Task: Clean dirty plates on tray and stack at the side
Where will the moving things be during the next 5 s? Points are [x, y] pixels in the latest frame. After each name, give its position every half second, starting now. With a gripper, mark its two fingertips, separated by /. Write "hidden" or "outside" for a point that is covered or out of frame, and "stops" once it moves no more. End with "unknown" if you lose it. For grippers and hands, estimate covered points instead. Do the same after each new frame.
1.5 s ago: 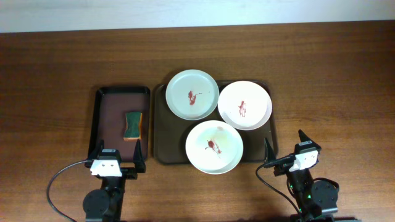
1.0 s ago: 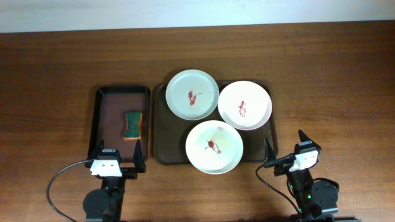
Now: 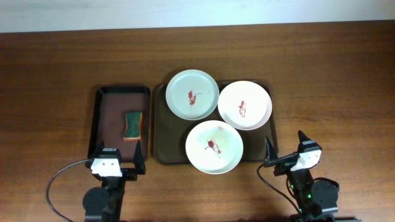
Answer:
green and orange sponge: [133, 126] [133, 126] [133, 126] [133, 126] [134, 126] [134, 127] [131, 118] [125, 94] [124, 86] [129, 100] [135, 123]
robot's left gripper: [106, 142]/[139, 142] [104, 138]/[137, 138] [105, 117]/[138, 116] [128, 125]/[141, 124] [134, 127]/[134, 127] [136, 128]/[136, 128] [136, 125]/[136, 125] [125, 97]/[125, 97] [119, 82]/[119, 82] [118, 80]/[118, 80] [134, 123]/[134, 123]
robot's right gripper: [267, 138]/[298, 133] [268, 134]/[298, 133] [258, 126]/[287, 125] [257, 126]/[286, 126] [257, 127]/[286, 127] [244, 148]/[252, 148] [239, 145]/[239, 145] [236, 139]/[236, 139] stops

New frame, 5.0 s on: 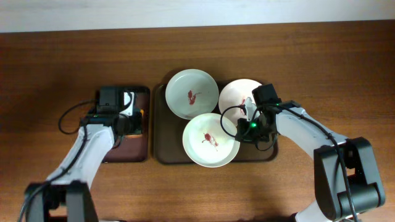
green and orange sponge: [135, 123] [157, 121] [180, 119] [216, 134] [214, 143] [183, 126] [136, 126] [157, 129] [177, 133] [197, 136] [171, 120]
robot's left gripper: [134, 123]/[134, 123] [146, 129]/[146, 129] [169, 120]/[169, 120] [221, 134]/[221, 134] [211, 143]/[211, 143] [182, 126]/[182, 126] [135, 124]/[135, 124] [154, 115]/[154, 115] [214, 136]/[214, 136] [198, 138]/[198, 138] [162, 115]/[162, 115]

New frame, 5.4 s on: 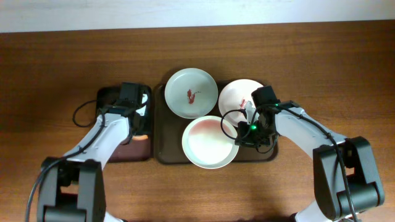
cream plate: [210, 142] [210, 142] [210, 142] [211, 142] [212, 141] [215, 133] [215, 124] [211, 106] [280, 99] [308, 114] [312, 118]
robot's left gripper: [141, 126]/[141, 126] [134, 124]/[147, 125] [133, 129]/[148, 130] [133, 118]/[153, 119] [145, 119]/[146, 119] [130, 121]/[153, 122] [130, 125]/[157, 125] stops
robot's right gripper: [236, 143]/[239, 144] [236, 143]/[239, 144] [236, 143]/[239, 144] [236, 144]/[239, 144] [236, 144]/[239, 144] [239, 138]/[239, 138] [236, 116]/[236, 116] [236, 103]/[236, 103] [297, 101]/[297, 101] [330, 120]/[342, 133] [232, 104]/[246, 106]

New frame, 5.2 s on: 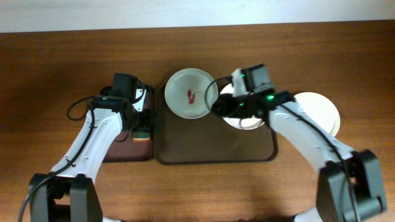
green and orange sponge: [142, 128] [142, 128] [142, 128] [142, 128] [142, 128] [141, 125] [135, 108] [122, 83] [119, 77] [119, 78] [126, 101]
pale green plate: [191, 93] [192, 94] [187, 118] [193, 132] [196, 134] stops
robot's left gripper: [130, 125]/[157, 125] [130, 125]/[157, 125] [130, 125]/[157, 125] [133, 120]/[155, 121] [131, 126]/[150, 125] [142, 129]/[142, 129] [132, 114]/[132, 114] [117, 98]/[117, 98] [119, 84]/[119, 84] [119, 86]/[119, 86] [125, 108]/[125, 108]
robot's right gripper: [212, 108]/[223, 109] [204, 114]/[212, 118] [207, 124]/[208, 124] [222, 138]/[223, 138] stops

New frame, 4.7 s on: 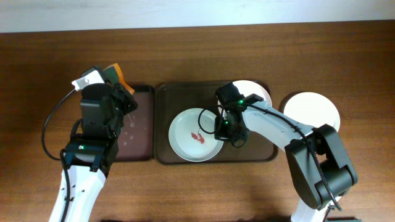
green and orange sponge: [119, 79] [133, 121] [172, 127] [201, 138] [185, 133] [159, 123] [138, 118] [136, 131] stops
pale green plate: [196, 134] [196, 134] [196, 134] [196, 134] [196, 134] [196, 134] [196, 135] [197, 135] [197, 135] [197, 135] [209, 124]
robot's left gripper: [119, 87]/[119, 87] [133, 132]/[133, 132] [173, 121]/[173, 121] [204, 138]/[204, 138] [196, 141]/[196, 141] [177, 128]/[177, 128] [132, 121]/[132, 121] [125, 127]/[147, 126] [133, 127]/[144, 127] [133, 135]/[141, 135] [120, 128]/[149, 126]
robot's right gripper: [223, 138]/[223, 138] [223, 138]/[223, 138] [223, 138]/[223, 138] [223, 138]/[223, 138] [223, 138]/[223, 138] [223, 139]/[223, 139] [223, 139]/[223, 139] [223, 139]/[224, 139] [223, 139]/[225, 139] [224, 139]/[224, 139] [234, 120]/[235, 120]

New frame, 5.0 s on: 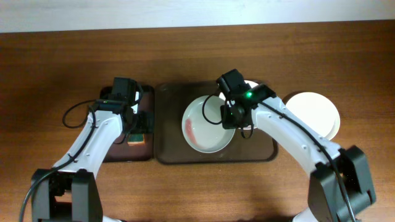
green and orange sponge: [137, 132] [137, 132] [137, 132] [137, 132] [137, 132] [137, 132] [137, 132] [137, 132] [137, 127] [131, 104] [123, 82]
pale green plate: [209, 124] [205, 109] [228, 98] [283, 97] [304, 111] [312, 117] stops
pinkish white plate: [245, 105] [245, 105] [245, 105] [245, 105] [245, 105] [245, 105] [234, 112] [215, 120] [205, 123] stops
robot's left gripper: [120, 128]/[149, 126] [120, 127]/[149, 126] [120, 127]/[149, 126] [121, 127]/[150, 126] [121, 127]/[150, 126] [121, 127]/[150, 126] [121, 127]/[150, 126] [123, 126]/[149, 125] [139, 131]/[139, 131] [131, 103]/[131, 103] [123, 90]/[123, 90]
robot's right gripper: [234, 120]/[235, 120] [226, 106]/[226, 106] [232, 102]/[232, 102] [324, 115]/[324, 115] [326, 118]/[336, 131] [258, 118]/[272, 123] [259, 123]/[262, 125] [231, 127]/[231, 128] stops

